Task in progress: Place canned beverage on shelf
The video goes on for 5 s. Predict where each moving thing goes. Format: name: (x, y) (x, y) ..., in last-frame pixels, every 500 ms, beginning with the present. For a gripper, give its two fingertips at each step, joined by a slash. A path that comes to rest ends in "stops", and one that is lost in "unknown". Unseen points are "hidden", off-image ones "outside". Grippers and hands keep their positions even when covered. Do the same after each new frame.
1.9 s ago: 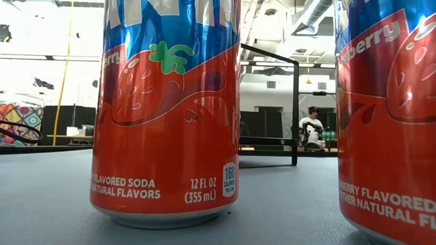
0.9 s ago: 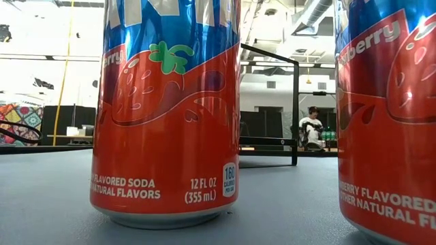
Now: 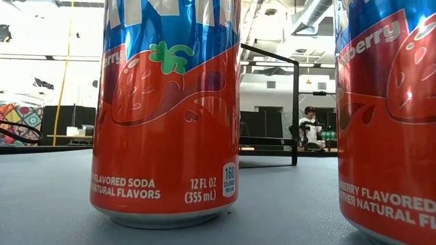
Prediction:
red strawberry Fanta can: hidden hidden hidden hidden hidden (8, 71) (74, 49) hidden hidden hidden hidden

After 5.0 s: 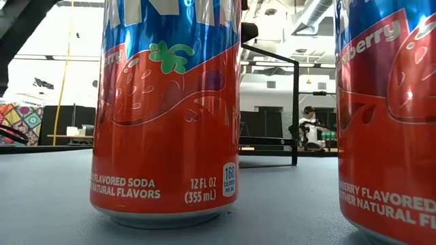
black robot gripper: (208, 80)/(213, 79) (213, 80)/(217, 79) (217, 80)/(222, 79) (221, 80)/(226, 79) (223, 74)/(229, 75) (222, 63)/(232, 67) outside outside (219, 45)/(228, 53) (224, 70)/(230, 74) (227, 82)/(232, 84)

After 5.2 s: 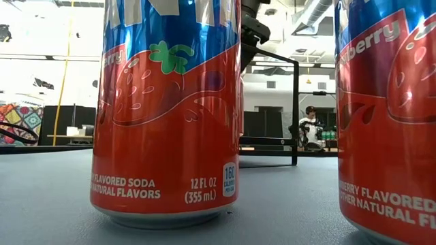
red strawberry Fanta can: (228, 105) (232, 105) (235, 106) (237, 106) stops
black robot gripper: (228, 84)/(232, 84) (232, 85)/(236, 85) (235, 84)/(239, 85) (237, 84)/(242, 84) (240, 83)/(245, 84) outside outside outside outside outside outside

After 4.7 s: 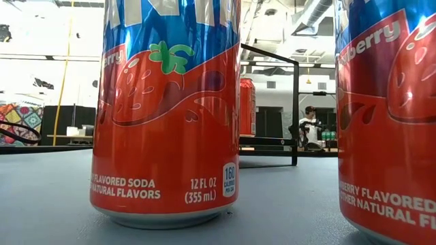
red strawberry Fanta can: (168, 99) (168, 99) (172, 99) (167, 99) (154, 82) (141, 53) (162, 14) (182, 5) (193, 41) (196, 74) (199, 91)
black robot gripper: outside outside (110, 14)/(244, 0) outside outside outside outside outside (189, 21)/(203, 19) (192, 48)/(204, 46) (196, 65)/(207, 63)

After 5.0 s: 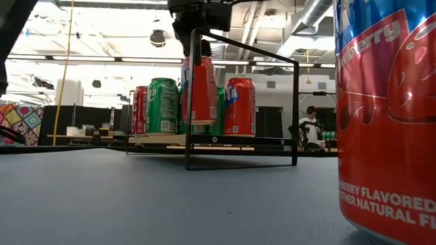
red strawberry Fanta can: (199, 91) (206, 97) (204, 101) (205, 102) stops
black robot gripper: (196, 65)/(207, 63) (202, 72)/(212, 69) (202, 76)/(211, 73) (202, 78)/(211, 75) (204, 81)/(211, 77) (208, 84)/(211, 80) (206, 79)/(209, 78) (206, 72)/(209, 75) outside outside outside

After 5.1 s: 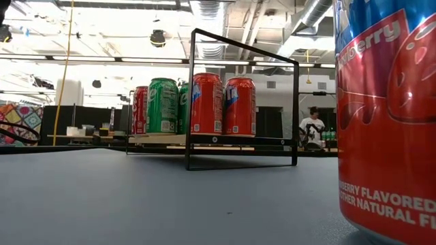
red strawberry Fanta can: (416, 102) (416, 102) (417, 101) (419, 100) (406, 86) (361, 48) hidden hidden hidden (143, 12) (161, 52)
black robot gripper: outside outside outside outside (361, 56)/(435, 19) outside outside outside outside outside (159, 33)/(168, 29)

